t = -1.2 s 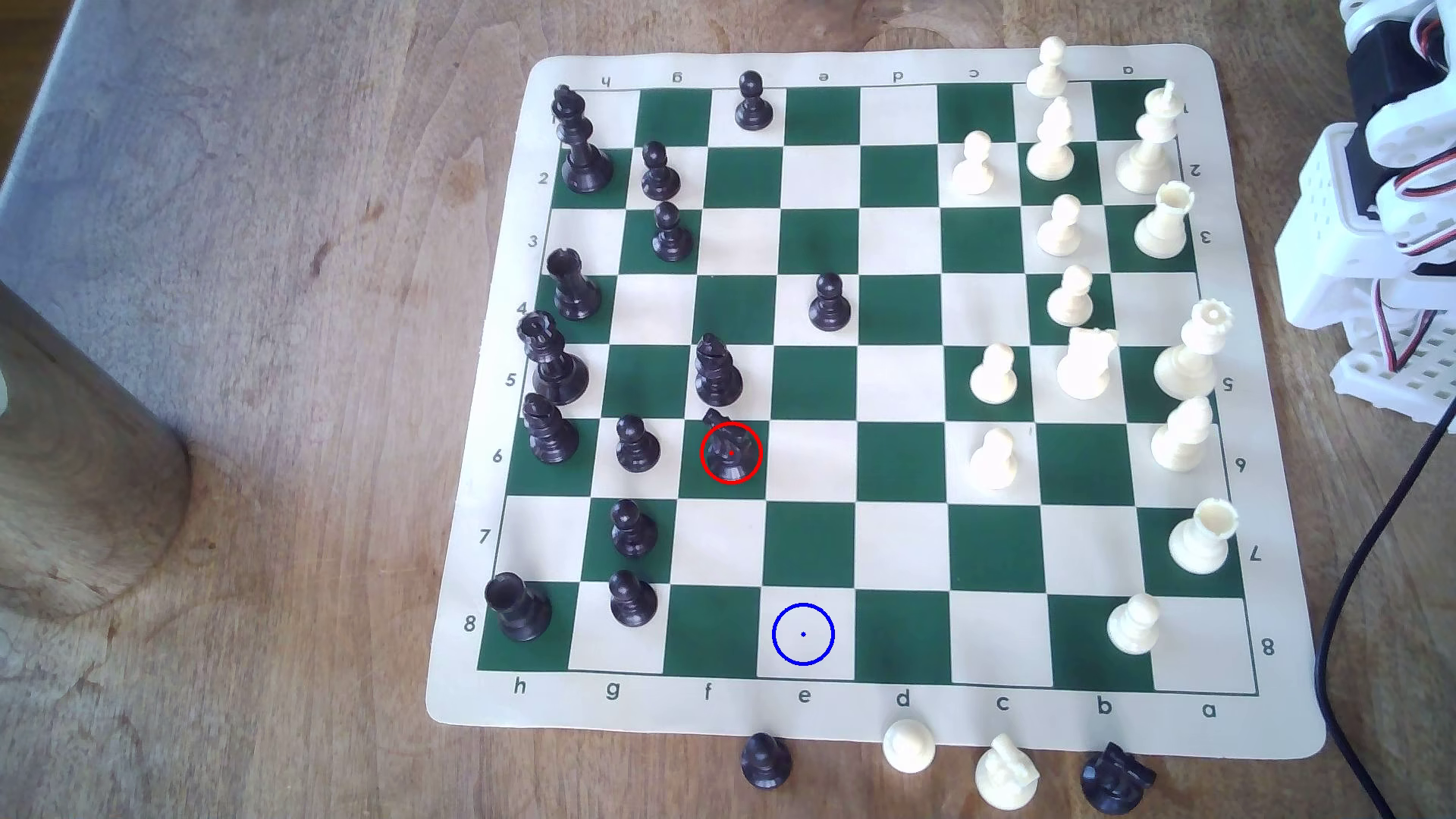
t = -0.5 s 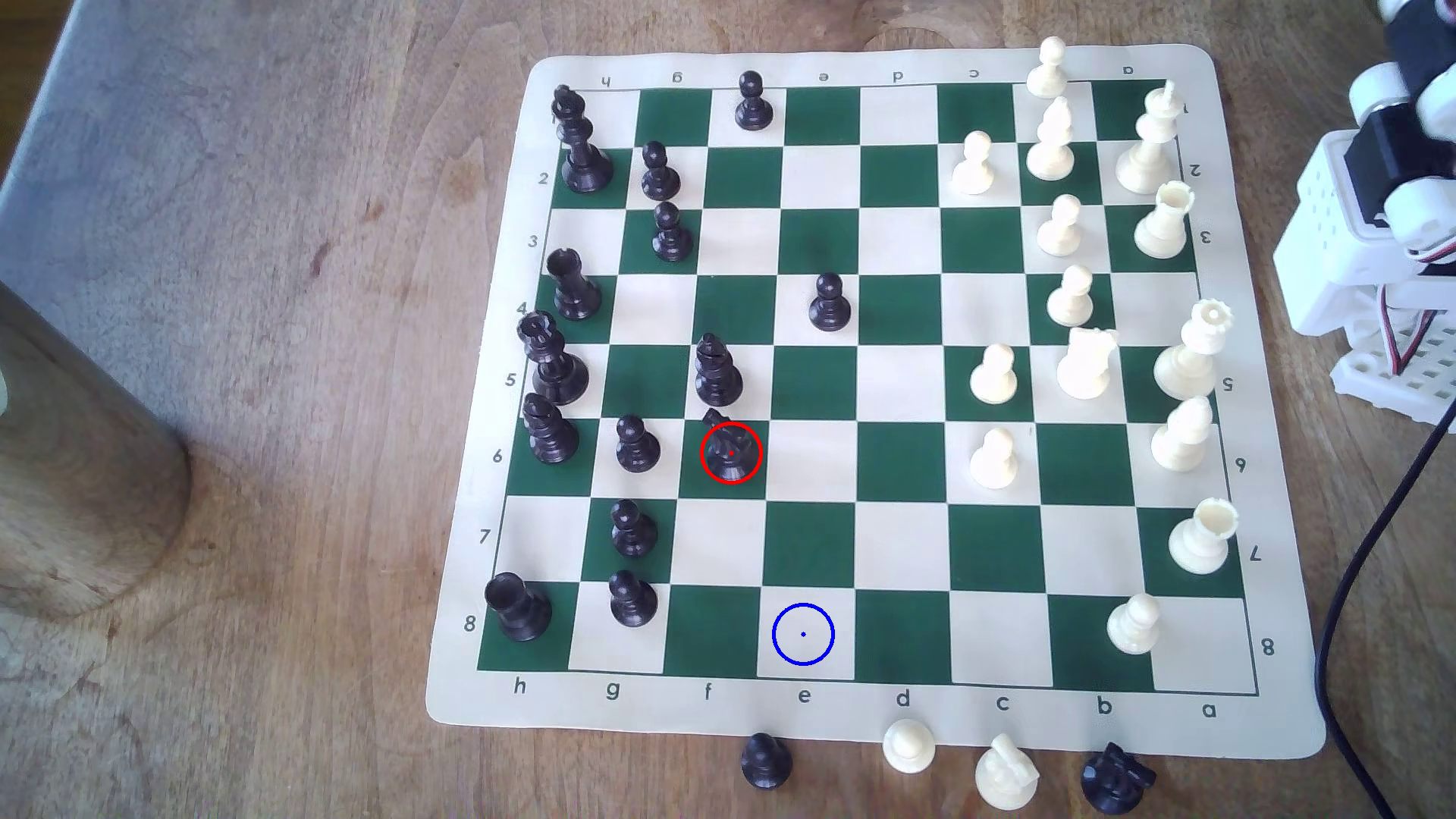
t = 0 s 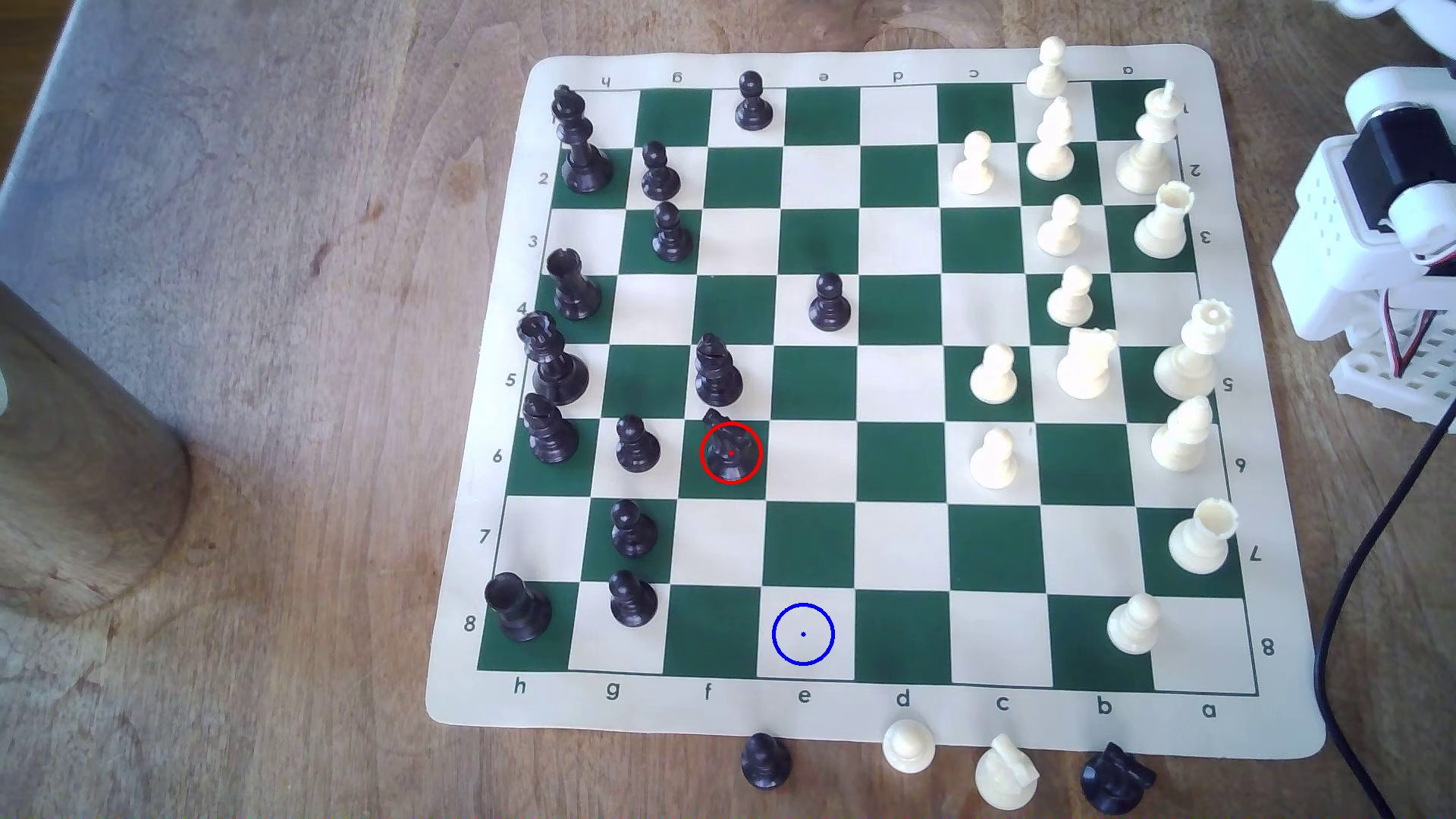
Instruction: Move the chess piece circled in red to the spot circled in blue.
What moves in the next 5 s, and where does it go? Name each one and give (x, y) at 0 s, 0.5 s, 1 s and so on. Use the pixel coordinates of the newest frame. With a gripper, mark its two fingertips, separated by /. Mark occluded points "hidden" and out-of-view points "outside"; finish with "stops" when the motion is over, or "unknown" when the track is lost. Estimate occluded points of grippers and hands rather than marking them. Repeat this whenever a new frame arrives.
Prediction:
gripper: outside (957, 1)/(956, 1) (998, 117)/(998, 117) (896, 222)/(909, 186) (768, 348)/(785, 310) (735, 394)/(750, 360) (710, 423)/(724, 390) (720, 455)/(733, 424) (703, 460)/(711, 439) (707, 471)/(709, 464) (694, 423)/(696, 416)

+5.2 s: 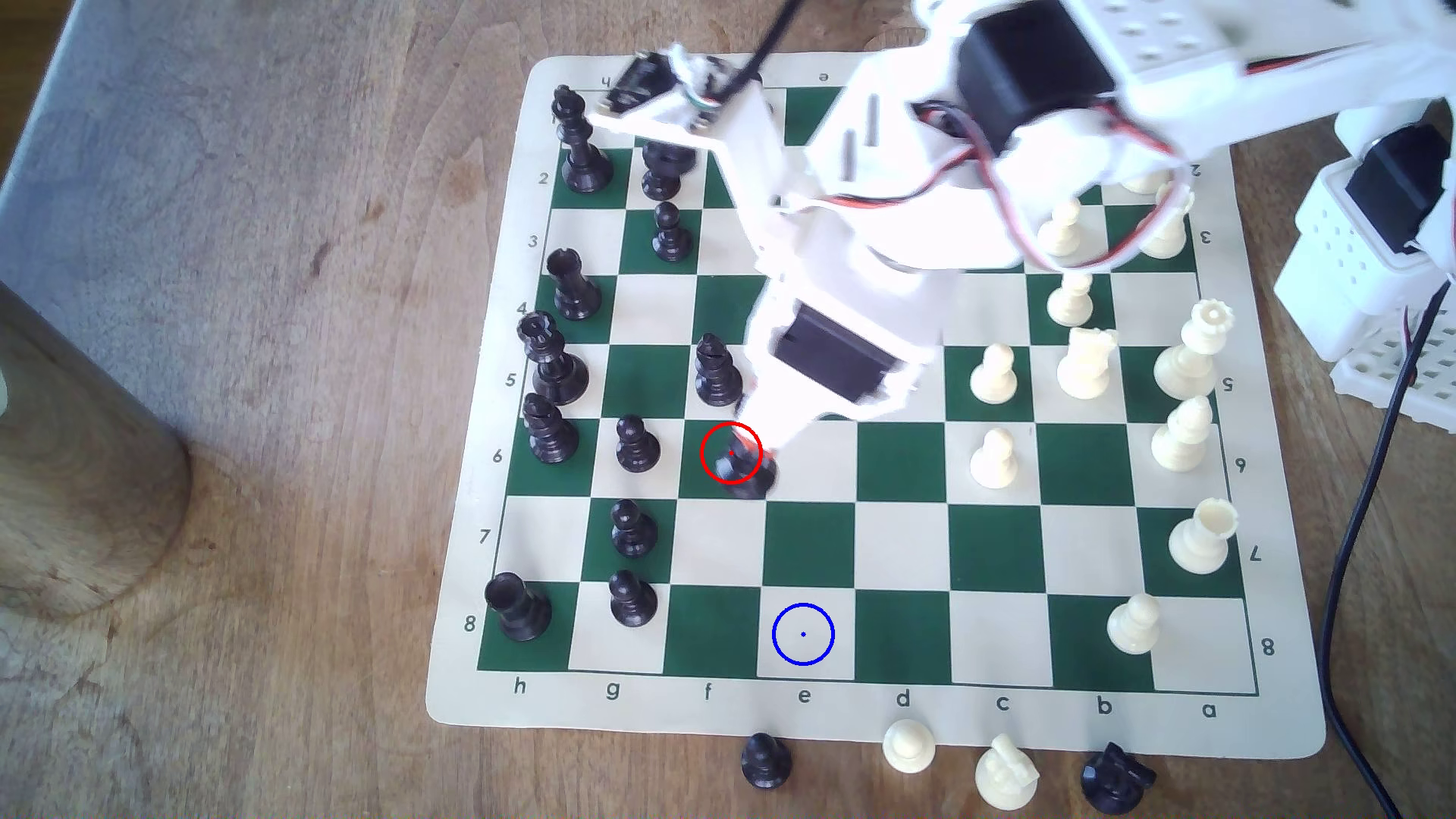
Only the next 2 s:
black chess piece: (744, 464) (799, 558) (827, 617) (814, 622) (801, 628)
gripper: (728, 455)/(729, 448) (824, 601)/(824, 593) (812, 618)/(812, 610) (778, 639)/(778, 631) (794, 636)/(794, 591)

